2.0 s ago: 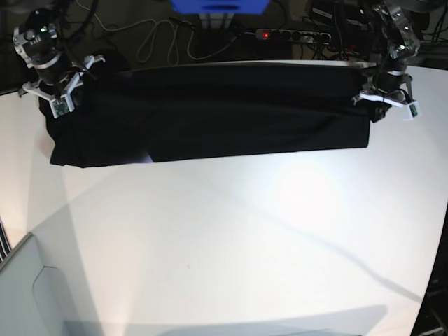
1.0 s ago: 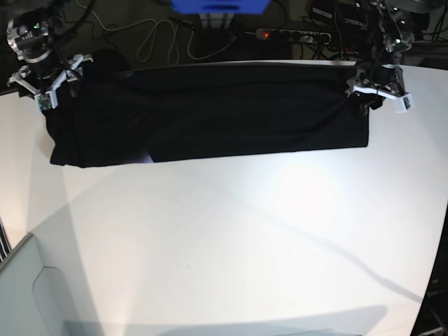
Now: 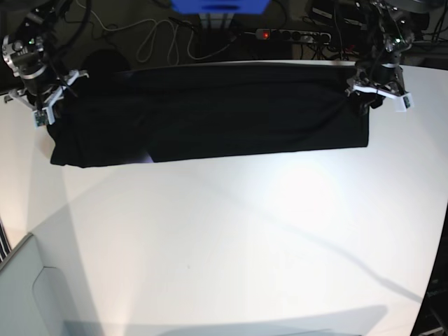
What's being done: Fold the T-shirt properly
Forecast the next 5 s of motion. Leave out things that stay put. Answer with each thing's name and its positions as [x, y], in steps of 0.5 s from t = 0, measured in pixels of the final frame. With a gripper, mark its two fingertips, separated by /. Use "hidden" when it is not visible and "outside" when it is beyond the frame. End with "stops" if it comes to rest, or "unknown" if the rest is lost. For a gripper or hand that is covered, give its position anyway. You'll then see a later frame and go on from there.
robot's right gripper: [52, 118]/[51, 119] [66, 119]/[65, 119] [124, 116]/[101, 128] [138, 119]/[118, 131] [128, 129]/[127, 130] [168, 125]/[167, 126] [160, 120]/[141, 138] [111, 129]/[89, 137] [99, 131]/[98, 132] [85, 142]/[84, 142] [84, 140]/[77, 142]

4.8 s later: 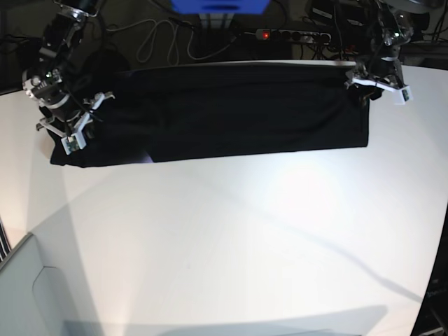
black T-shirt with sun print: [202, 114] [202, 114] [202, 114] [197, 118] [195, 118] [195, 118] [194, 118] [188, 120] [165, 120] [158, 121] [153, 121]
robot's left gripper: [380, 98]/[366, 106] [380, 98]/[366, 106] [380, 100]/[365, 107] [377, 100]/[363, 108] [368, 102]/[354, 110] [348, 106]/[346, 107] [359, 114]/[357, 115] [336, 130]/[333, 130] [261, 140]/[258, 140] [224, 140]/[222, 140] [201, 147]/[198, 147]
robot's right gripper: [86, 141]/[85, 141] [76, 139]/[58, 143] [109, 130]/[90, 135] [109, 122]/[93, 127] [101, 134]/[82, 140] [97, 133]/[79, 138] [99, 129]/[82, 133] [99, 127]/[83, 131] stops

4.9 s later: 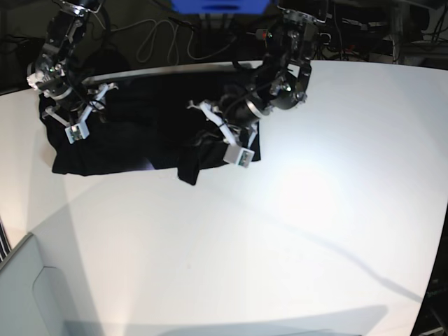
robot's left gripper: [200, 146]/[198, 145] [197, 148]/[195, 148] [208, 155]/[196, 154] [264, 167]/[249, 168] [222, 146]/[221, 146] [184, 137]/[184, 137] [183, 160]/[183, 160] [337, 151]/[337, 151] [364, 137]/[357, 143] [363, 133]/[356, 139] [375, 133]/[368, 139]
robot's right gripper: [100, 125]/[84, 129] [100, 125]/[83, 129] [100, 126]/[83, 130] [100, 126]/[83, 131] [100, 128]/[83, 132] [98, 129]/[81, 134] [93, 131]/[75, 136] [73, 144]/[49, 147] [68, 146]/[46, 147] [68, 143]/[48, 142] [63, 145]/[61, 145]

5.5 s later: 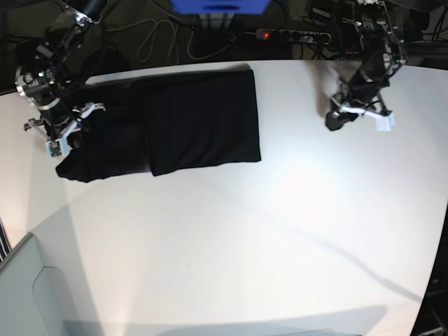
black T-shirt with sun print: [160, 122] [188, 122] [203, 125] [207, 123] [211, 122] stops
robot's left gripper: [348, 123]/[342, 129] [294, 139]/[287, 144] [278, 141]/[270, 145] [294, 140]/[286, 145] [364, 123]/[356, 129] [379, 113]/[372, 119] [380, 114]/[372, 120] [379, 114]/[371, 120] [379, 114]/[371, 120] [380, 118]/[372, 124] [380, 119]/[373, 125]
robot's right gripper: [71, 149]/[69, 149] [123, 150]/[121, 151] [209, 145]/[207, 147] [229, 137]/[227, 139] [248, 131]/[247, 133] [251, 128]/[236, 148] [203, 138]/[185, 154] [191, 137]/[165, 156] [188, 136]/[171, 149] [179, 142]/[177, 143] [168, 149]/[166, 150]

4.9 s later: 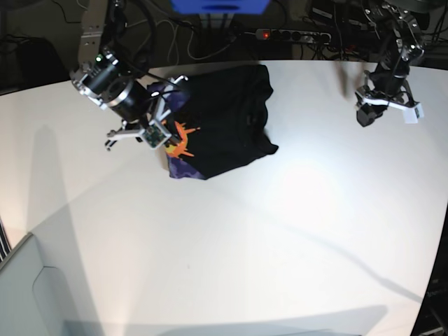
black T-shirt with sun print: [213, 119] [213, 119] [219, 121] [242, 129] [242, 129] [240, 128] [235, 128] [229, 126] [222, 124] [216, 122] [215, 122]
robot's left gripper: [380, 118]/[372, 123] [371, 125]/[364, 131] [388, 111]/[383, 118] [407, 100]/[403, 108] stops
robot's right gripper: [172, 150]/[171, 150] [128, 142]/[110, 151] [153, 110]/[140, 117] [170, 109]/[156, 117] [195, 139]/[169, 154] [220, 135]/[195, 149] [206, 146]/[204, 147] [201, 144]/[200, 145] [198, 141]/[196, 142] [189, 133]/[178, 141] [202, 146]/[177, 164]

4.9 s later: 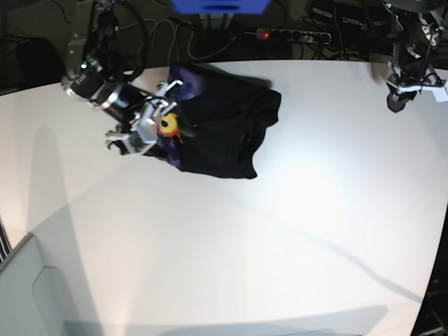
black T-shirt with sun print: [216, 122] [210, 123] [203, 124] [201, 124] [201, 122] stops
robot's left gripper: [406, 100]/[402, 108] [407, 96]/[402, 104] [406, 97]/[402, 105] [406, 97]/[402, 105] [406, 100]/[402, 108] [406, 99]/[402, 107] [406, 99]/[402, 107] [407, 98]/[402, 106] [404, 99]/[399, 107] [367, 124]/[353, 135] [276, 133]/[260, 138]
robot's right gripper: [184, 144]/[159, 160] [198, 152]/[177, 169] [175, 156]/[153, 171] [200, 115]/[178, 133] [183, 108]/[181, 110] [199, 100]/[191, 109] [195, 114]/[182, 126] [229, 141]/[225, 145] [257, 136]/[253, 141] [219, 158]/[214, 163] [109, 147]/[87, 154]

